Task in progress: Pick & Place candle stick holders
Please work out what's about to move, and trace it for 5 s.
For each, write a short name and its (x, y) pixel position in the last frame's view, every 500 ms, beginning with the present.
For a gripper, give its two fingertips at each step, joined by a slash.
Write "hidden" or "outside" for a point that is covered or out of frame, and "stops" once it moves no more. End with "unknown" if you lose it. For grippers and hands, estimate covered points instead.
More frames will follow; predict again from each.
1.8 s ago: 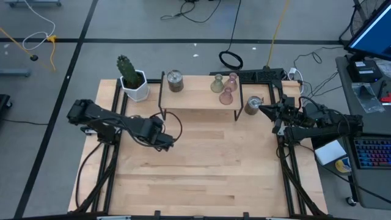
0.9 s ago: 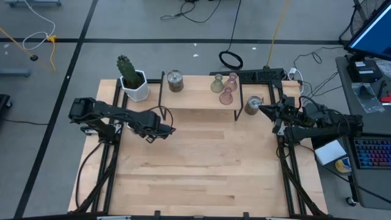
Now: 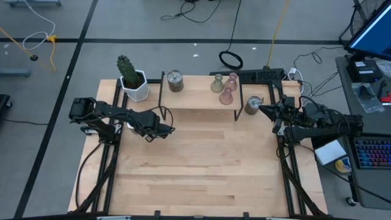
robot's left gripper: (133, 123)/(137, 128) (135, 123)/(139, 127) (133, 124)/(137, 128) (135, 125)/(137, 127) (137, 128)/(138, 128) (142, 129)/(142, 129) (139, 127)/(139, 127) (140, 126)/(140, 126) (148, 135)/(148, 135) (159, 141)/(159, 141) (174, 139)/(174, 139)

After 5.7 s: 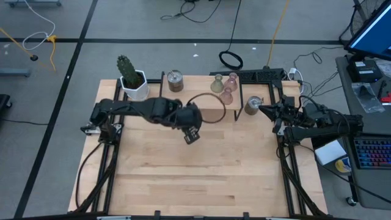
clear glass candle holder: hidden (195, 104) (195, 93) (194, 88) (195, 87) (194, 85) (193, 84) stops
robot's left gripper: (192, 121)/(192, 121) (192, 100)/(192, 100) (193, 91)/(193, 91) (193, 88)/(193, 88) (195, 88)/(195, 88) (194, 85)/(194, 85) (193, 84)/(193, 84) (194, 86)/(194, 86) (193, 85)/(193, 85) stops

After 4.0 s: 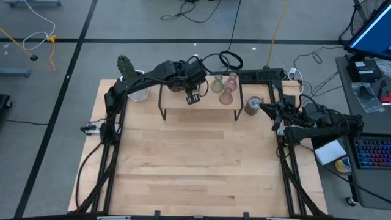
robot's left gripper: (193, 85)/(193, 85) (193, 83)/(193, 84) (193, 82)/(194, 85) (193, 77)/(196, 83) (192, 82)/(195, 89) (188, 89)/(191, 96) (176, 92)/(179, 98) (164, 85)/(167, 92) (166, 94)/(168, 101) (159, 102)/(161, 108) (158, 105)/(159, 111)
robot's right gripper: (259, 105)/(259, 105) (259, 105)/(259, 105) (259, 105)/(259, 105) (259, 105)/(259, 105) (259, 105)/(259, 105) (258, 105)/(259, 105) (252, 101)/(252, 101) (262, 95)/(262, 95) (266, 100)/(266, 99) (263, 105)/(266, 100) (259, 109)/(263, 103)

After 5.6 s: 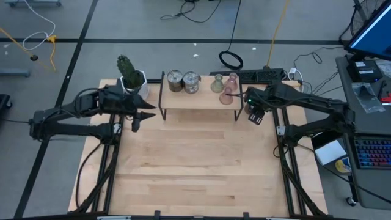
brown glass candle holder: (253, 105) hidden hidden hidden hidden hidden hidden hidden hidden (257, 126) hidden
robot's right gripper: (257, 109)/(260, 104) (258, 117)/(261, 112) (256, 116)/(257, 110) (254, 114)/(255, 108) (253, 114)/(255, 108) (255, 114)/(255, 110) (255, 112)/(255, 111) (258, 112)/(258, 112) (261, 111)/(261, 111) (261, 121)/(261, 121) (258, 137)/(258, 137)

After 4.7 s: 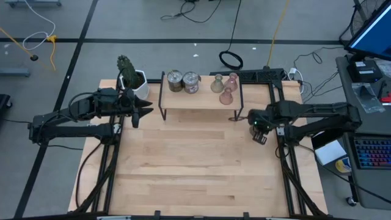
brown glass candle holder: (257, 126) hidden hidden (210, 131) (201, 133) (200, 139) (198, 145) (198, 148) (199, 149) stops
robot's left gripper: (152, 103)/(154, 108) (153, 105)/(154, 109) (156, 117)/(157, 122) (170, 133)/(170, 138) (184, 134)/(185, 139) (188, 128)/(192, 132) (189, 133)/(193, 136) (189, 136)/(193, 139) (191, 134)/(192, 142) (194, 137)/(192, 144) (195, 138)/(194, 145)
robot's right gripper: (260, 128)/(260, 128) (253, 140)/(253, 140) (234, 142)/(234, 142) (217, 136)/(217, 136) (209, 137)/(209, 137) (210, 145)/(210, 145) (208, 148)/(208, 148) (208, 150)/(208, 150) stops

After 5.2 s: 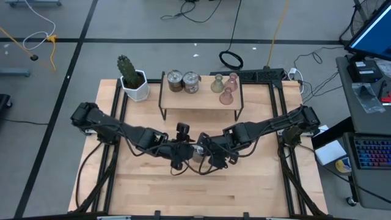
brown glass candle holder: (199, 153) (201, 155) (206, 158) (209, 162) (207, 161) (211, 159) hidden hidden (206, 150) (206, 153) (206, 157)
robot's left gripper: (195, 140)/(194, 148) (192, 147)/(190, 154) (192, 149)/(189, 155) (193, 151)/(190, 156) (196, 156)/(192, 162) (199, 161)/(196, 164) (194, 158)/(192, 162) (199, 157)/(200, 161) (201, 153)/(204, 156) (197, 154)/(200, 156) (197, 156)/(199, 159)
robot's right gripper: (209, 153)/(209, 153) (210, 155)/(210, 155) (213, 157)/(213, 157) (217, 161)/(217, 161) (216, 161)/(216, 161) (217, 160)/(217, 160) (220, 159)/(220, 159) (215, 156)/(215, 156) (215, 155)/(215, 155) (215, 157)/(215, 157) (215, 159)/(215, 159)

